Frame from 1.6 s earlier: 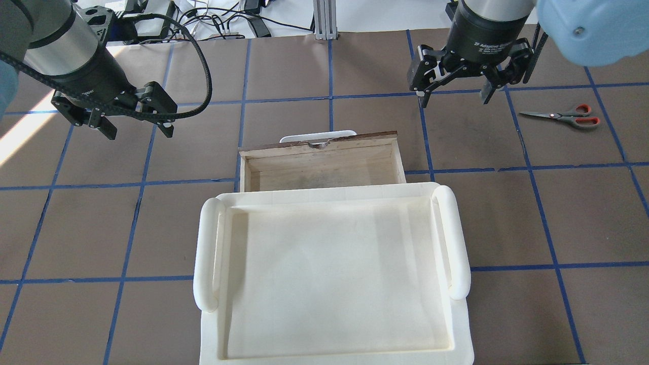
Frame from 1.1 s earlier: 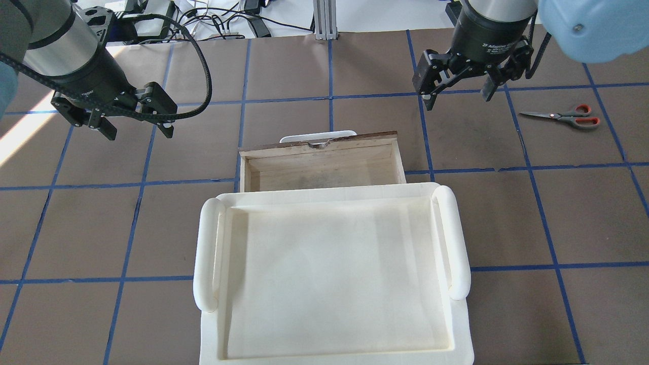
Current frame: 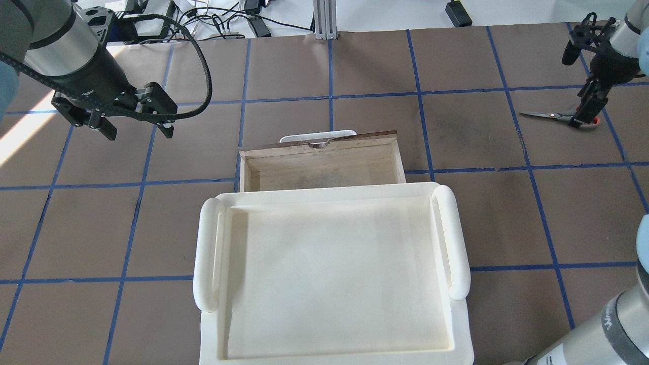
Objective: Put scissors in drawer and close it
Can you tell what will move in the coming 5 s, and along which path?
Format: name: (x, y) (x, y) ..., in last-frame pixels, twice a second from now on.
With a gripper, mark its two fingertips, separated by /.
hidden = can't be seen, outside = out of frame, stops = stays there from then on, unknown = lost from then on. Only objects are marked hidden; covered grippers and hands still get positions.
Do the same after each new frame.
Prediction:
scissors with orange and grey handles: (563, 118) (563, 118) (563, 118) (563, 118) (563, 118) (563, 118) (563, 118) (566, 119) (569, 118) (569, 99) (524, 79)
robot's right gripper: (574, 123)/(584, 95) (581, 131)/(574, 102) (573, 133)/(563, 105) (572, 132)/(563, 107) (571, 132)/(562, 107) (571, 132)/(562, 108) (570, 130)/(562, 109) (570, 129)/(563, 111) (571, 122)/(568, 112) (578, 103)/(575, 93) (522, 82)/(522, 70)

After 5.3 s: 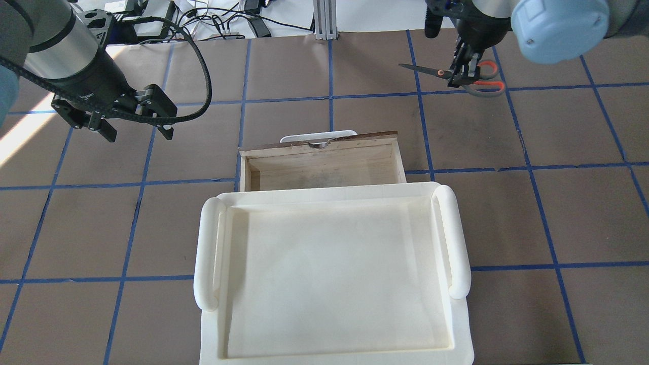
scissors with orange and grey handles: (455, 77) (371, 112) (326, 159) (320, 164) (319, 169) (318, 174) stops
robot's right gripper: (455, 84)/(456, 71) (363, 121)/(366, 106) (325, 168)/(327, 153) (321, 172)/(323, 158) (322, 179)/(324, 166) (322, 184)/(323, 170) stops

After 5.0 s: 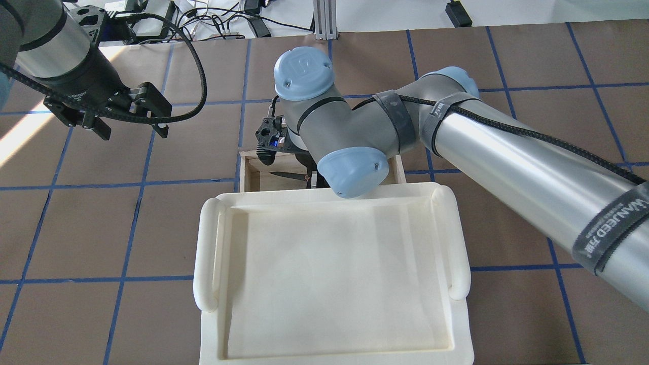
robot's left gripper: (115, 135)/(167, 133) (115, 135)/(168, 132) (115, 135)/(167, 133) (115, 136)/(167, 133) (112, 135)/(165, 133) (117, 136)/(169, 133) (116, 137)/(165, 133) (124, 128)/(172, 122) (160, 105)/(206, 100) (210, 98)/(252, 92) (254, 116)/(292, 108)
robot's right gripper: (320, 187)/(321, 174) (320, 187)/(321, 174) (313, 195)/(314, 175) (312, 194)/(315, 165) (322, 179)/(328, 141) (377, 126)/(394, 81) (438, 108)/(484, 79) (456, 97)/(515, 90) (463, 89)/(524, 86) (462, 92)/(523, 91) (461, 94)/(521, 92)

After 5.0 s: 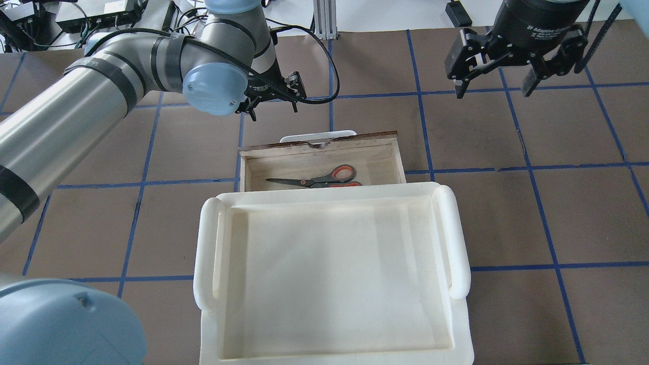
scissors with orange and grey handles: (316, 180) (316, 180) (317, 182) (317, 185) (316, 193) (316, 196) hidden hidden hidden hidden hidden
wooden drawer with white handle: (321, 167) (321, 167) (323, 169) (323, 172) (323, 179) (323, 185) (324, 193) (325, 204) (327, 213) (328, 218) hidden
robot's left gripper: (257, 117)/(294, 109) (277, 132)/(313, 123) (281, 147)/(318, 138) (281, 155)/(318, 146) (279, 161)/(316, 152) (277, 165)/(315, 157) (274, 173)/(313, 166) (275, 183)/(315, 177) (276, 191)/(317, 186) (277, 199)/(318, 195) (278, 204)/(320, 201)
robot's right gripper: (461, 94)/(521, 92) (460, 100)/(520, 99) (458, 108)/(518, 106) (458, 108)/(518, 107) (458, 109)/(518, 108) stops

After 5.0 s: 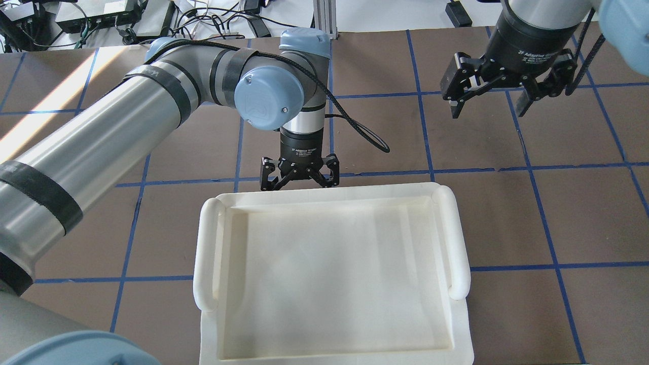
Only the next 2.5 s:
robot's left gripper: (278, 205)/(320, 201) (279, 206)/(320, 202) (271, 154)/(313, 148) (215, 96)/(260, 87) (147, 74)/(197, 67) (128, 90)/(179, 83)

